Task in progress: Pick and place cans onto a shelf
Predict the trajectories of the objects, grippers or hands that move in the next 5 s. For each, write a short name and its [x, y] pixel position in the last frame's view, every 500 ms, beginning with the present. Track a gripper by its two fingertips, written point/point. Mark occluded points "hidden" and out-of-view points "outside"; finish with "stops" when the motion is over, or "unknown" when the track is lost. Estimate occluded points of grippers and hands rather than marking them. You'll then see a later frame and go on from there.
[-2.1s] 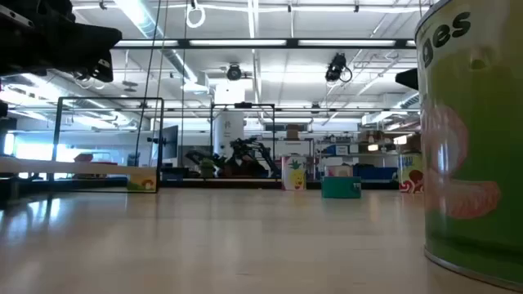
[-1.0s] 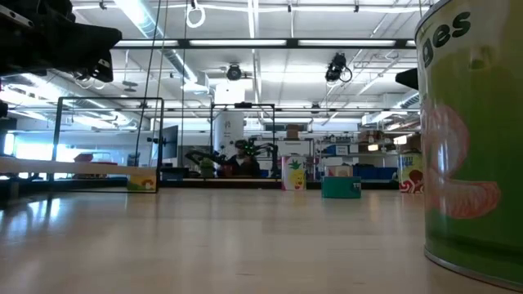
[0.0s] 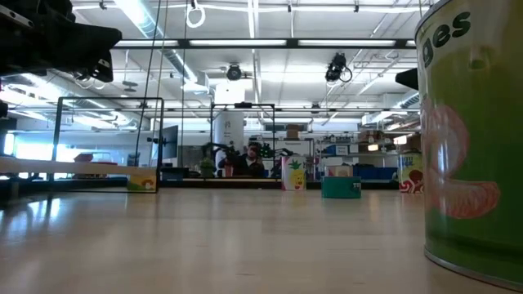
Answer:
yellow and blue carrots can: hidden hidden hidden hidden hidden hidden hidden hidden hidden [284, 129] [258, 154]
robot's left gripper: [120, 34]/[118, 33] [120, 31]/[117, 30] [118, 9]/[116, 8] stops
robot's right gripper: [395, 80]/[395, 81] [395, 80]/[395, 81] [399, 46]/[399, 47] [397, 14]/[396, 16] [442, 10]/[431, 24] outside outside outside outside/[500, 119] [280, 115]/[282, 123] [258, 148]/[269, 152]

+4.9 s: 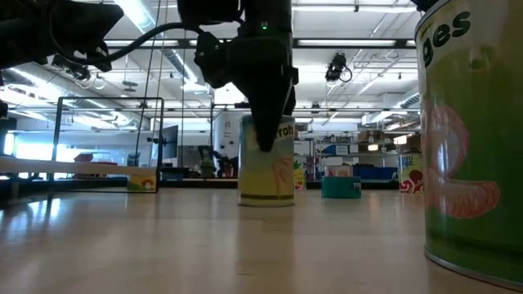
yellow and blue carrots can: [266, 161] [229, 144] [197, 155] [185, 158] stops
green oranges can: [485, 142] [485, 142] [485, 142] [485, 142] [485, 142] [485, 142] [485, 142] [478, 139] [465, 130] [372, 124] [226, 121]
robot's right gripper: [266, 152]/[274, 154] [198, 94]/[224, 114] [243, 110]/[266, 118] [174, 96]/[209, 113] outside/[344, 48] outside outside/[378, 28] outside/[399, 83] outside/[432, 129] [233, 49]/[224, 89] [216, 111]/[208, 123]

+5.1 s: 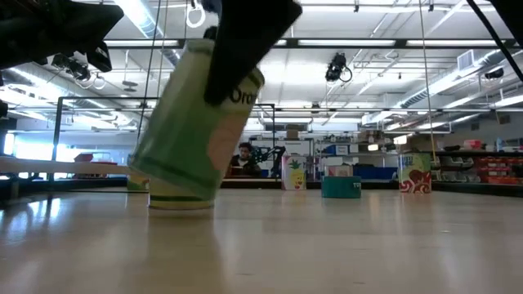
yellow and blue carrots can: [183, 158] [183, 158] hidden hidden hidden hidden hidden hidden hidden [142, 103] [107, 114]
green oranges can: [197, 120] [194, 138] [197, 149] stops
robot's left gripper: [122, 11]/[120, 9] [122, 11]/[120, 9] [122, 11]/[120, 9] [146, 23]/[145, 23] outside [197, 49]/[163, 18] [198, 110]/[157, 91] [210, 133]/[169, 122] [208, 144]/[175, 139] [155, 77]/[131, 64] [71, 104]/[59, 98]
robot's right gripper: [217, 101]/[206, 118] [220, 115]/[197, 129] [233, 29]/[200, 63] [320, 101]/[299, 108] [316, 73]/[307, 89] [287, 68]/[289, 84] [291, 66]/[292, 83] [302, 69]/[298, 85] [304, 67]/[300, 84] [288, 62]/[289, 81] [264, 56]/[273, 76]

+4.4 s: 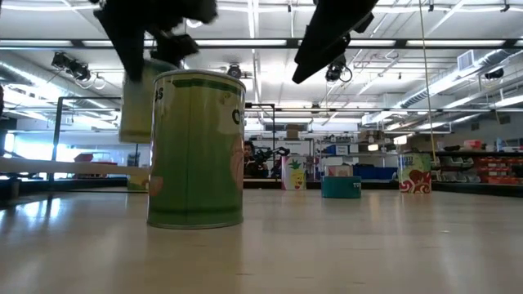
yellow and blue carrots can: [149, 101] [114, 112] [79, 122] [51, 131] stops
green oranges can: [197, 149] [197, 149] [197, 149] [197, 149] [197, 149] [201, 149] [209, 148] [216, 148] [225, 145] [199, 130] [135, 95]
robot's left gripper: [166, 93]/[139, 80] [81, 96]/[64, 88] [51, 120]/[53, 121] [58, 122]/[62, 122] [68, 103]/[73, 98] [152, 52]/[140, 8] [169, 92]/[112, 45] [218, 140]/[179, 115] [258, 126]/[227, 96] [229, 106]/[207, 85] [129, 92]/[144, 90]
robot's right gripper: [297, 65]/[295, 82] [269, 56]/[276, 77] [260, 56]/[270, 76] [262, 55]/[271, 76] [262, 55]/[270, 76] [276, 51]/[275, 71] [298, 74]/[283, 106] [277, 89]/[278, 117] [253, 91]/[263, 114] [278, 4]/[283, 42] outside/[280, 39]

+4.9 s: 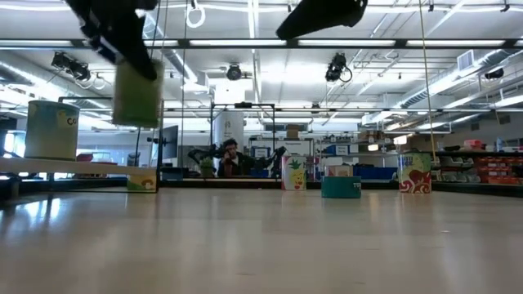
green oranges can: [137, 93] [128, 104] [118, 115] [110, 124] [110, 129] [111, 131] stops
robot's left gripper: [145, 83]/[154, 80] [114, 119]/[140, 119] [109, 120]/[139, 120] [107, 109]/[135, 110] [108, 115]/[136, 115] [107, 117]/[136, 118] [108, 117]/[137, 117] [118, 86]/[142, 84] outside outside outside
robot's right gripper: outside/[281, 38] outside/[281, 38] outside/[290, 36] outside/[294, 34] outside/[301, 27] outside/[327, 11] outside/[330, 10] outside/[345, 39] [373, 155]/[369, 142] [319, 167]/[341, 167] [327, 191]/[350, 188]

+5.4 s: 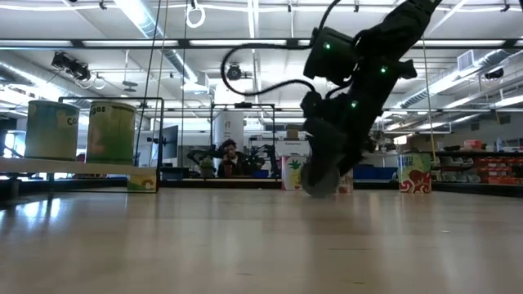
teal tuna can: [320, 177] [296, 177] [274, 177] [277, 177] [296, 178] [302, 178] [275, 154] [246, 148] [212, 169] [179, 189] [172, 194]
robot's left gripper: outside outside outside outside outside outside [89, 15]/outside [116, 10]/outside [120, 18]/outside [156, 98]/[147, 74] [140, 134]/[115, 133]
robot's right gripper: [309, 185]/[329, 184] [290, 185]/[308, 181] [268, 159]/[272, 159] [246, 123]/[252, 125] [284, 155]/[306, 156] [291, 168]/[301, 166] [273, 142]/[273, 139] [214, 159]/[213, 136] [155, 192]/[160, 155] [229, 72]/[228, 65] [335, 84]/[329, 91]

